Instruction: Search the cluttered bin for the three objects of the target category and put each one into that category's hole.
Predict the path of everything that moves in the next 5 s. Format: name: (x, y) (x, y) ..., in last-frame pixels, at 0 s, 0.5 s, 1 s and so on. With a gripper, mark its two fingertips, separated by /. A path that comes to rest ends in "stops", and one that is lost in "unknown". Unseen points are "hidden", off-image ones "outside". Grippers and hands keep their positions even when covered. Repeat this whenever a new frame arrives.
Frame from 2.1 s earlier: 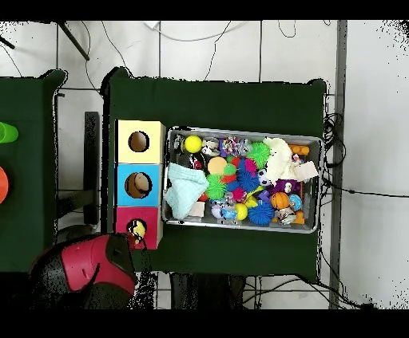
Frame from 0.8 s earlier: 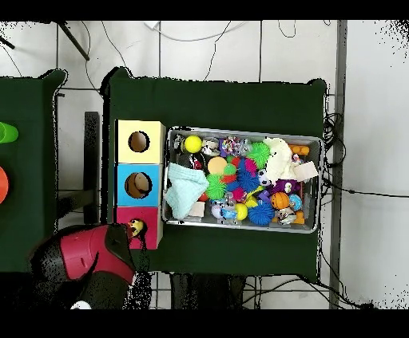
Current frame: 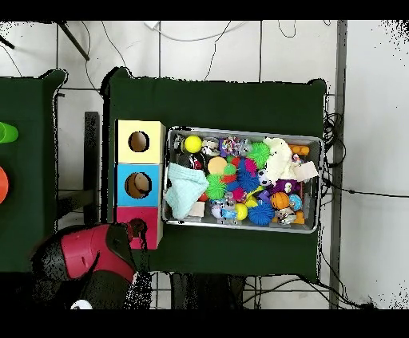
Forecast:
gripper: (132, 229)/(143, 225) (131, 225)/(142, 222) (144, 218)/(157, 216) (176, 205)/(189, 205) (196, 199)/(209, 201) (209, 198)/(222, 198) (210, 192)/(222, 192) (218, 183)/(230, 183) (219, 178)/(230, 178) (218, 179)/(229, 177) (214, 178)/(225, 175)

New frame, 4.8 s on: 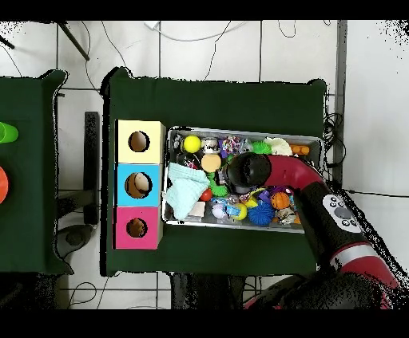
gripper: (218, 179)/(229, 177) (204, 172)/(215, 169) (194, 163)/(206, 158) (205, 162)/(217, 159) (225, 168)/(237, 165) (224, 173)/(237, 170) (220, 182)/(232, 179) (239, 198)/(251, 196) (250, 200)/(263, 199) (246, 199)/(258, 197) (238, 201)/(249, 199)

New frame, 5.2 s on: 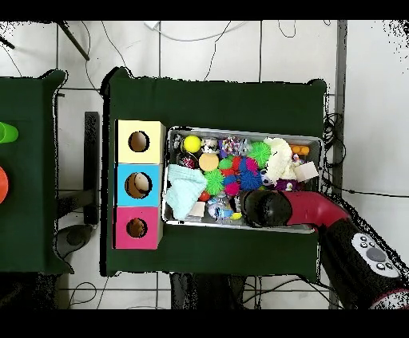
blue toy in clear wrapper: (223, 210) (210, 211) (197, 211) (196, 210) (198, 210) (199, 209) (201, 208) stops
gripper: (234, 200)/(245, 198) (220, 197)/(231, 193) (218, 197)/(228, 193) (219, 197)/(230, 193) (221, 195)/(232, 192) (223, 192)/(234, 190) (227, 189)/(238, 187) (231, 188)/(243, 187) (236, 176)/(249, 175) (243, 161)/(256, 161) (257, 172)/(270, 172)

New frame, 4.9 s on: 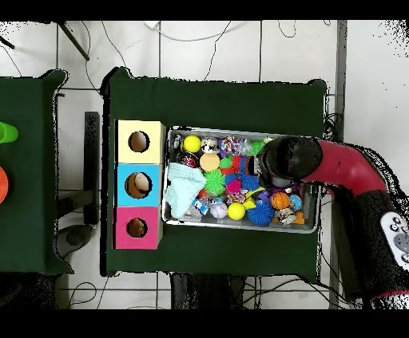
gripper: (254, 169)/(267, 169) (277, 200)/(290, 199) (275, 216)/(288, 213) (254, 213)/(265, 209) (248, 214)/(259, 210) (251, 215)/(262, 211) (256, 215)/(267, 210) (255, 206)/(266, 201) (262, 198)/(272, 194) (282, 197)/(291, 191) (282, 190)/(291, 184)

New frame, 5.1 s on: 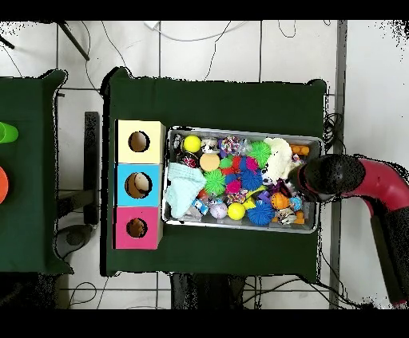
gripper: (278, 189)/(288, 182) (245, 168)/(254, 160) (245, 169)/(255, 163) (257, 174)/(267, 169) (280, 188)/(291, 183) (292, 192)/(302, 187) (275, 182)/(285, 177) (269, 187)/(279, 183) (269, 198)/(279, 194) (236, 189)/(245, 183) (227, 191)/(237, 186)

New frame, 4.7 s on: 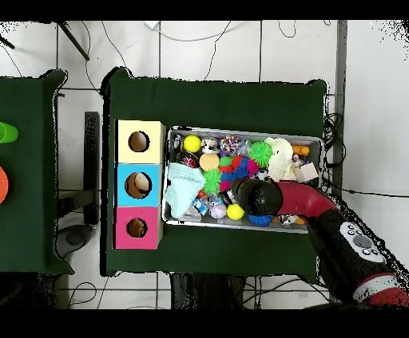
gripper: (228, 190)/(238, 183) (228, 191)/(238, 187) (231, 187)/(242, 183) (231, 182)/(242, 179) (233, 183)/(245, 181) (234, 180)/(245, 178) (240, 169)/(252, 167) (244, 162)/(258, 161) (257, 163)/(271, 162) (258, 167)/(271, 166) (244, 177)/(257, 175)

